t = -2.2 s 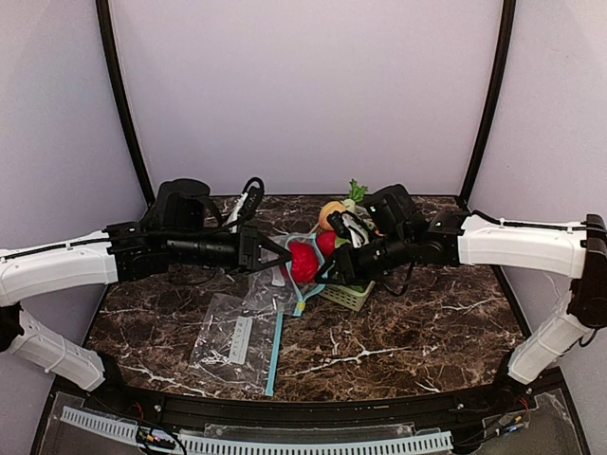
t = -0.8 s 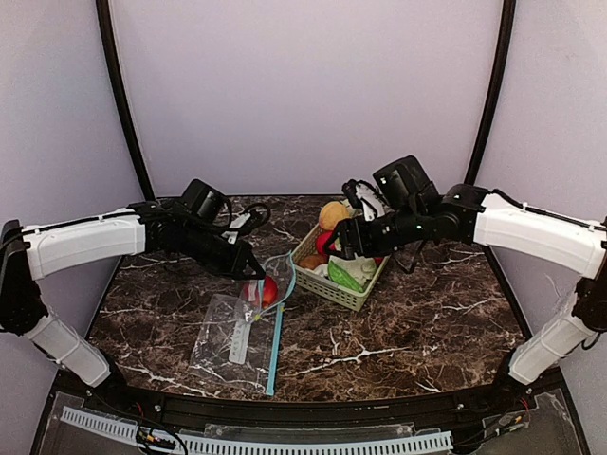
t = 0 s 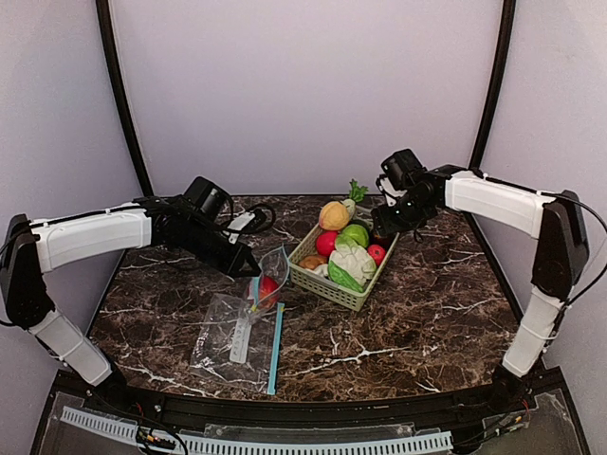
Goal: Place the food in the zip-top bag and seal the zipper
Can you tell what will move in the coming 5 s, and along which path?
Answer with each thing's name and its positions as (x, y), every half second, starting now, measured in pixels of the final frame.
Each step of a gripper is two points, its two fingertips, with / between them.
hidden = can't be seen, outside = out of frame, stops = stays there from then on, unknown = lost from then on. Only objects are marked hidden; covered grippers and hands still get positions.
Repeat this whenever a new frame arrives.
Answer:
clear zip-top bag with yellow slider: (266, 283) (266, 283) (266, 283) (266, 283) (266, 283) (266, 284) (266, 285) (266, 287) (267, 288) (272, 287) (281, 287)
dark red fruit: (380, 234) (380, 234) (380, 234) (384, 225) (382, 207) (330, 226) (284, 254) (279, 265) (282, 269) (286, 269) (294, 269)
left gripper: (260, 272)/(258, 275) (258, 272)/(256, 275) (258, 272)/(256, 275) (258, 272)/(256, 275) (258, 272)/(257, 275) (260, 273)/(258, 276) (260, 273)/(258, 276) (260, 274)/(259, 276) (264, 273)/(262, 276) (272, 271)/(270, 274) (281, 273)/(279, 276)
right gripper: (376, 230)/(386, 235) (371, 234)/(384, 242) (370, 236)/(385, 242) (374, 226)/(389, 234) (375, 203)/(385, 216) (332, 217)/(338, 230) (290, 245)/(296, 254) (283, 254)/(291, 262) (284, 257)/(293, 265) (284, 258)/(294, 266) (290, 259)/(301, 267)

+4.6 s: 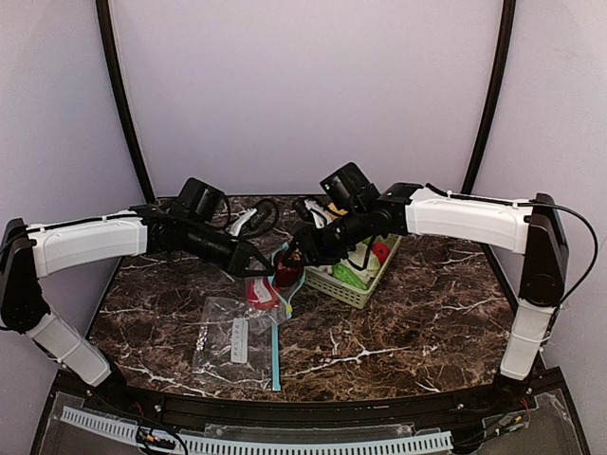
clear zip-top bag with yellow slider: (273, 286) (284, 287) (296, 287) (300, 287) (289, 286) (289, 286) (289, 287) (289, 286) (282, 279) (260, 261) (260, 269)
bright red apple: (263, 293) (276, 290) (290, 288) (301, 290) (292, 297) (292, 297) (292, 297) (293, 297) (285, 289) (262, 266) (261, 277)
dark red fruit: (287, 269) (296, 268) (304, 268) (302, 269) (302, 272) (302, 272) (302, 272) (301, 272) (309, 259) (332, 226) (330, 233)
left gripper: (274, 270)/(272, 274) (284, 273)/(282, 277) (293, 277)/(292, 280) (289, 279)/(288, 283) (272, 262)/(271, 267) (270, 255)/(270, 260) (276, 250)/(275, 254) (276, 249)/(275, 253) (269, 245)/(268, 248) (253, 229)/(252, 232) (251, 236)/(250, 239)
right gripper: (284, 259)/(295, 266) (292, 259)/(303, 268) (301, 259)/(311, 269) (305, 259)/(315, 272) (304, 263)/(315, 274) (304, 263)/(315, 274) (304, 263)/(315, 274) (304, 262)/(314, 274) (311, 250)/(321, 262) (332, 216)/(339, 231) (314, 225)/(324, 238)

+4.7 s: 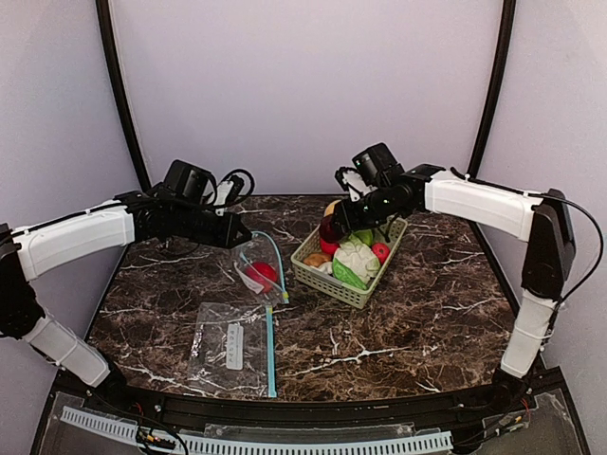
clear zip-top bag with yellow slider: (260, 268) (259, 270) (259, 273) (261, 264) (261, 252) (256, 240) (261, 241) (270, 256) (274, 272) (277, 289) (285, 308)
bright red apple: (261, 277) (262, 278) (263, 279) (265, 270) (266, 260) (256, 246) (263, 249) (274, 267) (275, 284) (277, 302) (288, 325)
dark red fruit: (332, 228) (329, 237) (326, 245) (325, 246) (325, 246) (325, 246) (325, 246) hidden hidden hidden hidden
left gripper: (252, 235)/(251, 238) (250, 237)/(249, 240) (247, 239)/(246, 242) (245, 229)/(244, 232) (246, 216)/(245, 220) (244, 204)/(243, 207) (248, 200)/(247, 204) (256, 213)/(255, 216) (264, 232)/(263, 236) (271, 251)/(270, 255) (273, 272)/(272, 275)
right gripper: (330, 221)/(340, 234) (300, 229)/(310, 241) (271, 238)/(281, 249) (258, 244)/(266, 254) (256, 243)/(263, 253) (258, 244)/(265, 255) (256, 234)/(263, 245) (260, 233)/(267, 245) (272, 248)/(279, 259) (284, 262)/(291, 273) (287, 276)/(294, 285)

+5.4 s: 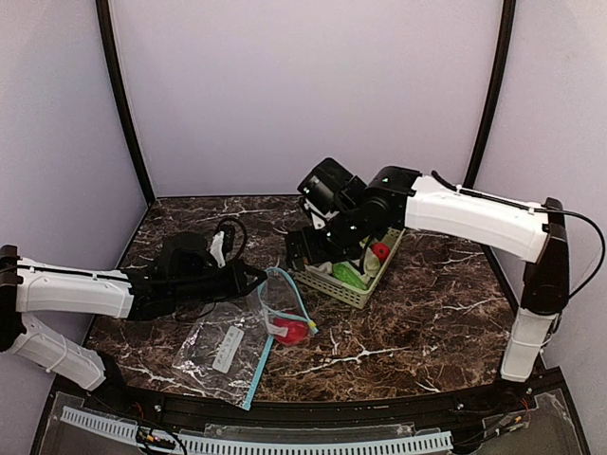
dark red fruit: hidden hidden (325, 245) (325, 245) (326, 244) (328, 243) (325, 225) (322, 212) (297, 255) (274, 295) (275, 295)
right gripper: (288, 262)/(297, 271) (299, 248)/(311, 256) (306, 238)/(321, 246) (306, 237)/(325, 242) (308, 238)/(328, 242) (312, 240)/(333, 243) (312, 222)/(328, 234) (317, 205)/(329, 222) (292, 246)/(306, 261) (267, 283)/(284, 297) (263, 286)/(281, 299)

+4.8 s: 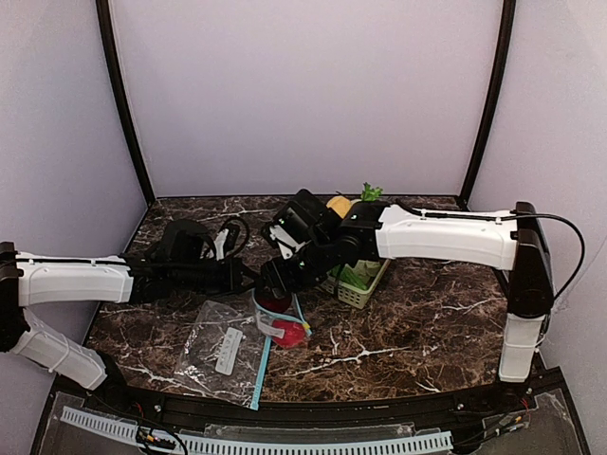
left gripper: (263, 278)/(262, 282) (261, 280)/(260, 283) (262, 281)/(261, 284) (261, 282)/(260, 286) (263, 281)/(262, 286) (262, 282)/(261, 286) (259, 285)/(258, 288) (256, 285)/(255, 288) (255, 285)/(254, 288) (257, 286)/(255, 290) (267, 291)/(259, 299)
right gripper: (263, 284)/(281, 298) (263, 289)/(283, 301) (269, 288)/(285, 301) (265, 291)/(281, 302) (264, 291)/(278, 300) (270, 293)/(284, 303) (283, 298)/(300, 314) (296, 328)/(305, 337) (300, 329)/(307, 338) (303, 331)/(310, 341) (303, 334)/(310, 343)

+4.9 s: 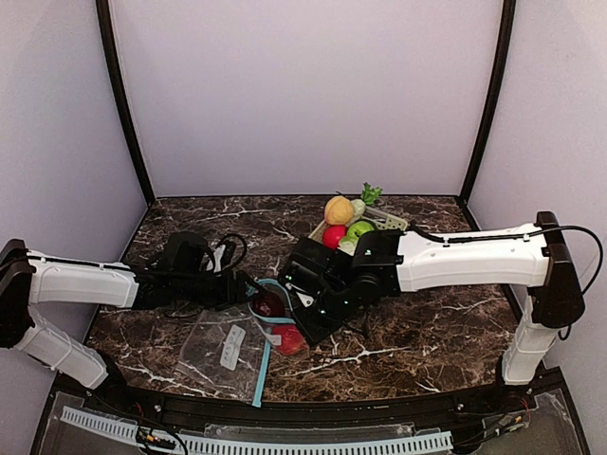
clear zip-top bag with yellow slider: (278, 318) (279, 318) (279, 321) (278, 322) (276, 320) (268, 328) (274, 328) (271, 330) (269, 322) stops
clear zip-top bag with blue strip: (229, 351) (229, 351) (228, 355) (227, 363) stops
bright red apple: (289, 337) (289, 337) (289, 340) (288, 342) (280, 341) (276, 345) (287, 340) (286, 339) (288, 326) stops
dark red fruit: (268, 303) (269, 303) (269, 306) (268, 307) (272, 303) (258, 321) (258, 325) (257, 327) (259, 322) stops
left gripper: (266, 290)/(257, 298) (271, 293)/(265, 302) (275, 301)/(268, 307) (270, 299)/(264, 304) (249, 268)/(248, 277) (271, 290)/(274, 308) (278, 304)/(277, 311) (272, 308)/(271, 313) (269, 298)/(268, 303) stops
right gripper: (303, 334)/(310, 343) (303, 334)/(310, 343) (303, 333)/(310, 343) (300, 329)/(306, 337) (287, 313)/(291, 319) (285, 315)/(287, 319) (288, 311)/(290, 316) (290, 310)/(292, 315) (292, 297)/(298, 303) (286, 291)/(293, 298) (280, 285)/(286, 293)

